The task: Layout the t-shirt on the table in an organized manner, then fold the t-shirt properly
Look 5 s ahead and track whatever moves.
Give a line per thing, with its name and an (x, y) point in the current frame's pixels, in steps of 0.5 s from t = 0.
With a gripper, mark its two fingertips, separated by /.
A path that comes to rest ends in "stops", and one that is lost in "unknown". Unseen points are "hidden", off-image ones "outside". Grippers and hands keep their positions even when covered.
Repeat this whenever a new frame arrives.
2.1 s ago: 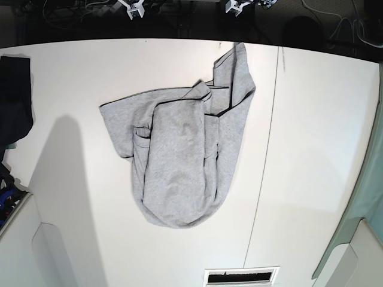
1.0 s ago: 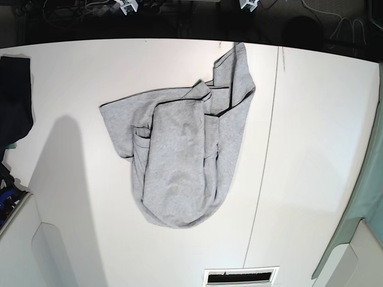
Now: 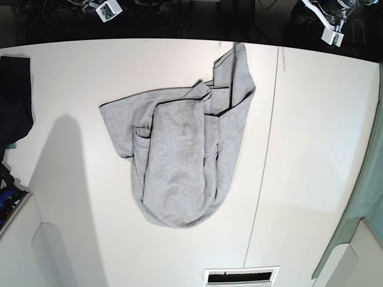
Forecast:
grey t-shirt: (181, 143) (181, 143) (181, 143) (181, 143) (204, 156) (243, 178) (218, 167) (224, 180) (239, 202) (224, 177) (195, 134)
robot's left gripper: (296, 25)/(288, 23) (314, 76)/(298, 68) (278, 108)/(262, 98) (253, 104)/(236, 95) (258, 116)/(257, 116) (357, 222)/(356, 221) (328, 195)/(327, 195) (312, 170)/(311, 169) outside (303, 153)/(302, 152) (282, 78)/(281, 77)
robot's right gripper: (147, 2)/(139, 7) (157, 92)/(147, 98) (209, 124)/(192, 134) (203, 126)/(189, 133) (200, 148)/(199, 149) (152, 223)/(151, 223) (89, 189)/(87, 189) (82, 184)/(81, 185) (59, 282)/(58, 282) (86, 171)/(85, 171) (74, 117)/(73, 118)

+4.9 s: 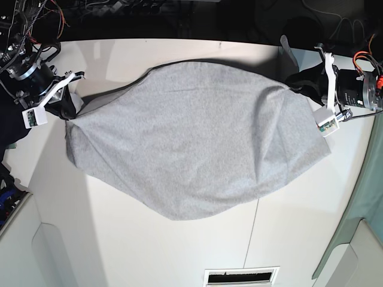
grey t-shirt: (194, 135) (196, 131) (196, 130) (196, 130) (196, 130) (198, 130) (199, 130) (205, 157) (198, 127) (196, 117) (196, 117)
robot's left gripper: (284, 84)/(284, 83) (289, 93)/(283, 83) (311, 141)/(298, 126) (329, 153)/(315, 147) (322, 152)/(308, 155) (335, 157)/(320, 159) (314, 155)/(313, 155) (329, 211)/(328, 211) (297, 103)/(296, 102) (321, 143)/(312, 137) (310, 119)/(300, 115)
robot's right gripper: (73, 123)/(72, 123) (74, 132)/(60, 133) (60, 207)/(45, 206) (83, 194)/(71, 189) (116, 179)/(103, 177) (124, 178)/(115, 178) (123, 178)/(121, 178) (96, 228)/(94, 228) (98, 126)/(96, 127) (91, 175)/(73, 176) (117, 174)/(102, 171)

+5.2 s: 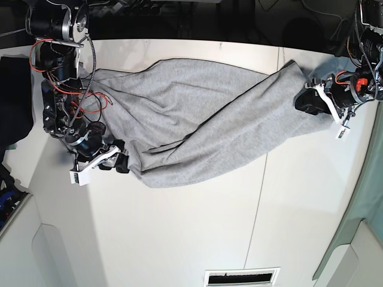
grey t-shirt: (196, 117) (191, 121) (181, 132) (172, 142) (172, 139) stops
robot's left gripper: (303, 113)/(293, 109) (305, 145)/(305, 145) (329, 206)/(329, 206) (298, 117)/(297, 117) (297, 114)/(297, 114) (297, 113)/(297, 113) (297, 111)/(297, 111) (300, 109)/(300, 109) (310, 119)/(310, 119) (312, 125)/(306, 121) (312, 133)/(304, 129)
robot's right gripper: (126, 173)/(111, 170) (122, 184)/(121, 184) (100, 225)/(99, 225) (109, 135)/(108, 135) (111, 131)/(103, 132) (87, 135)/(75, 135) (79, 138)/(66, 137) (44, 163)/(31, 159) (81, 190)/(69, 188) (91, 155)/(86, 154) (92, 155)/(87, 154)

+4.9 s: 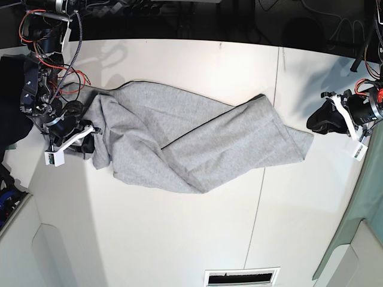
grey t-shirt: (172, 137) (172, 136) (172, 136) (173, 135) (173, 135) (173, 135) (173, 135) (172, 135) (176, 133) (179, 119) (188, 110)
robot's left gripper: (311, 132)/(304, 128) (316, 141)/(304, 133) (310, 173)/(298, 167) (283, 145)/(270, 141) (279, 150)/(266, 148) (264, 146)/(251, 141) (254, 143)/(253, 142) (264, 168)/(263, 168) (279, 170)/(279, 170) (283, 143)/(282, 143) (318, 145)/(317, 144)
robot's right gripper: (92, 154)/(86, 154) (93, 154)/(88, 153) (94, 152)/(89, 151) (99, 150)/(94, 149) (99, 150)/(94, 149) (99, 150)/(94, 149) (99, 150)/(94, 149) (100, 150)/(98, 150) (93, 171)/(91, 171) (92, 141)/(91, 141) (92, 129)/(90, 129)

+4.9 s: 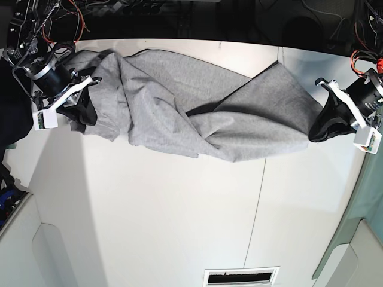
grey t-shirt: (186, 106) (205, 132) (184, 144) (180, 146) (180, 146) (180, 146) (180, 146) (184, 142) (193, 134) (201, 126) (203, 124)
robot's left gripper: (310, 142)/(310, 141) (347, 201)/(347, 201) (312, 177)/(303, 175) (311, 182)/(307, 181) (312, 177)/(306, 175) (313, 173)/(304, 170) (305, 174)/(296, 171) (311, 187)/(310, 187) (307, 235)/(306, 234) (300, 241)/(294, 238) (307, 205)/(295, 200)
robot's right gripper: (92, 129)/(90, 129) (69, 205)/(67, 206) (93, 187)/(74, 183) (122, 159)/(104, 156) (177, 138)/(169, 141) (199, 120)/(191, 125) (200, 118)/(193, 122) (196, 115)/(196, 116) (205, 80)/(205, 80) (205, 79)/(204, 79) (196, 114)/(191, 117)

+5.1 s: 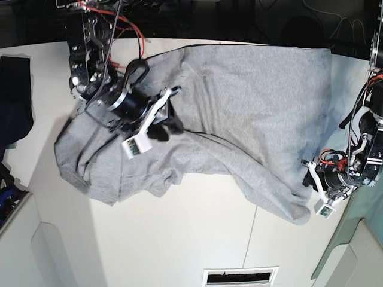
grey t-shirt: (203, 124) (203, 124) (203, 124) (200, 131) (194, 146) (194, 147) (194, 147) (193, 142) (188, 135) (181, 130) (181, 130)
robot's left gripper: (309, 192)/(297, 186) (295, 134)/(284, 126) (288, 127)/(277, 119) (288, 124)/(277, 115) (288, 120)/(277, 112) (297, 121)/(286, 112) (300, 123)/(289, 115) (302, 125)/(291, 117) (302, 126)/(291, 118) (290, 173)/(277, 164) (246, 150)/(234, 141)
robot's right gripper: (181, 140)/(168, 145) (157, 224)/(138, 227) (167, 177)/(159, 181) (166, 217)/(165, 218) (133, 259)/(108, 263) (108, 193)/(86, 191) (88, 181)/(66, 178) (69, 160)/(68, 160) (40, 159)/(39, 159) (49, 151)/(32, 146) (55, 196)/(40, 188)

